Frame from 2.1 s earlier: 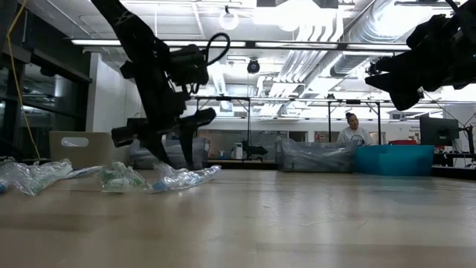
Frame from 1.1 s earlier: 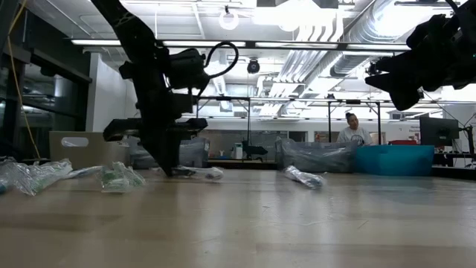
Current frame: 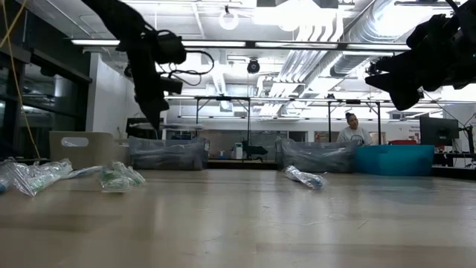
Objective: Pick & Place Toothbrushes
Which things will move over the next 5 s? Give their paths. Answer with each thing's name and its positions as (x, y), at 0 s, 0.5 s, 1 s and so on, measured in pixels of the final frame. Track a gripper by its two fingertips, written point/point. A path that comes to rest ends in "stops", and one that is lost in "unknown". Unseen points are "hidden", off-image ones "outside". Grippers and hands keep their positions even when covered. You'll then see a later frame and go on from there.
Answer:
wrapped toothbrush: (167, 127) (172, 131) (172, 142) (171, 146) stops
robot's left gripper: (156, 126)/(156, 126) (160, 131)/(161, 131) (162, 139)/(163, 140) (169, 128)/(172, 133) (213, 111)/(209, 113) (229, 108)/(223, 112) (210, 93)/(205, 96) (177, 76)/(173, 81) (142, 66)/(136, 70) (134, 55)/(128, 57) (132, 50)/(125, 53)
robot's right gripper: (375, 69)/(366, 82) (375, 69)/(366, 82) (375, 69)/(366, 82) (375, 69)/(366, 82) (375, 69)/(366, 82) (375, 69)/(366, 82) (375, 69)/(366, 82) (370, 64)/(364, 81) (341, 60)/(343, 72) (305, 85)/(307, 88) (296, 123)/(298, 125)

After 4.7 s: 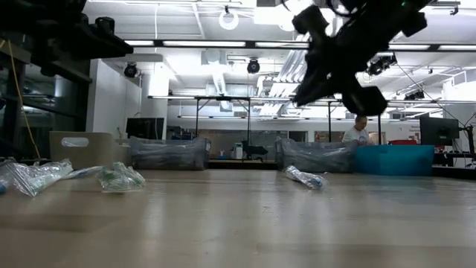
wrapped blue toothbrush: (305, 178) (305, 178) (305, 178) (305, 178) (306, 178) (311, 177) (286, 155) (236, 106) (204, 54) (199, 53) (194, 53)
robot's left gripper: (133, 51)/(126, 54) (132, 50)/(125, 53) (132, 51)/(124, 53) (132, 51)/(124, 53) (132, 51)/(124, 54) (134, 54)/(128, 57) (147, 64)/(144, 68) (174, 78)/(170, 81) (188, 52)/(185, 53) (188, 37)/(185, 35) (189, 35)/(185, 32)
robot's right gripper: (293, 101)/(294, 104) (299, 129)/(300, 129) (294, 155)/(294, 155) (290, 153)/(299, 157) (292, 175)/(309, 179) (305, 183)/(306, 183) (285, 166)/(286, 166) (220, 96)/(220, 96) (200, 51)/(200, 52) (195, 43)/(195, 43) (191, 49)/(191, 49)

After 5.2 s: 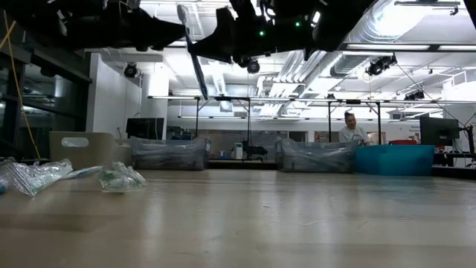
wrapped blue toothbrush: (193, 53) (193, 54) (193, 54) (171, 74) (149, 94) (129, 111) (117, 120) (105, 131) hidden hidden hidden
robot's left gripper: (189, 31)/(185, 29) (197, 39)/(194, 37) (195, 38)/(195, 38) (170, 55)/(170, 55) (141, 91)/(141, 91) (137, 108)/(137, 108) (121, 116)/(122, 116) (114, 128)/(116, 128) (115, 126)/(121, 127) (130, 120)/(134, 121) (154, 105)/(152, 106)
robot's right gripper: (191, 50)/(191, 50) (193, 53)/(193, 53) (193, 54)/(197, 55) (249, 64)/(252, 65) (291, 84)/(295, 84) (316, 79)/(317, 82) (333, 90)/(333, 92) (336, 89)/(334, 92) (339, 101)/(337, 103) (340, 106)/(339, 109) (346, 98)/(345, 102)

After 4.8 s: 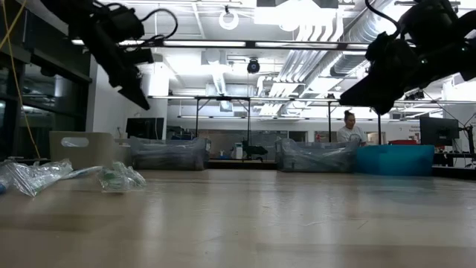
wrapped light blue toothbrush: (65, 175) (65, 175) (65, 175) (65, 175) (65, 175) (65, 175) (65, 175) (64, 175) (61, 174) (56, 173) (58, 167)
wrapped green toothbrush: (42, 176) (42, 176) (42, 176) (42, 176) (42, 176) (42, 176) (42, 176) (46, 176) (54, 175) stops
robot's left gripper: (146, 108)/(146, 110) (160, 101)/(158, 103) (163, 99)/(159, 100) (156, 101)/(146, 102) (135, 130)/(130, 131) (102, 139)/(103, 141) (92, 138)/(96, 141) (91, 154)/(97, 158) (88, 163)/(93, 168) (88, 166)/(92, 170) (93, 167)/(93, 167)
robot's right gripper: (340, 99)/(339, 103) (357, 85)/(355, 91) (356, 83)/(353, 88) (355, 86)/(354, 91) stops

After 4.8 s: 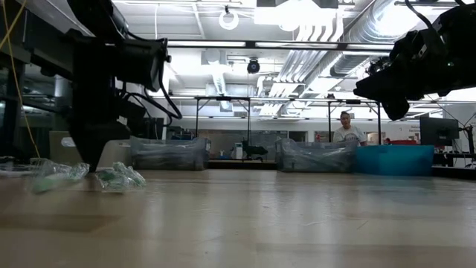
wrapped light blue toothbrush: (52, 171) (68, 160) (87, 143) (108, 111) (105, 108) (96, 118) (93, 128) (94, 133) (92, 139) stops
robot's left gripper: (90, 167)/(91, 168) (107, 161)/(107, 161) (128, 132)/(128, 132) (147, 89)/(147, 89) (129, 96)/(129, 96) (116, 109)/(116, 109) (114, 124)/(114, 124) (117, 123)/(118, 124) (115, 125)/(116, 126) (95, 117)/(95, 117) (71, 126)/(71, 126)

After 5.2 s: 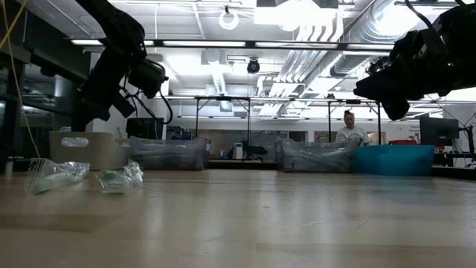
wrapped blue toothbrush: hidden hidden hidden hidden hidden hidden hidden hidden (17, 164) (72, 104) (129, 90)
robot's left gripper: (72, 131)/(72, 131) (73, 134)/(73, 134) (84, 121)/(84, 121) (93, 121)/(89, 120) (82, 113)/(66, 109) (67, 108)/(30, 99) (14, 134)/outside outside outside outside (160, 84)/(159, 84)

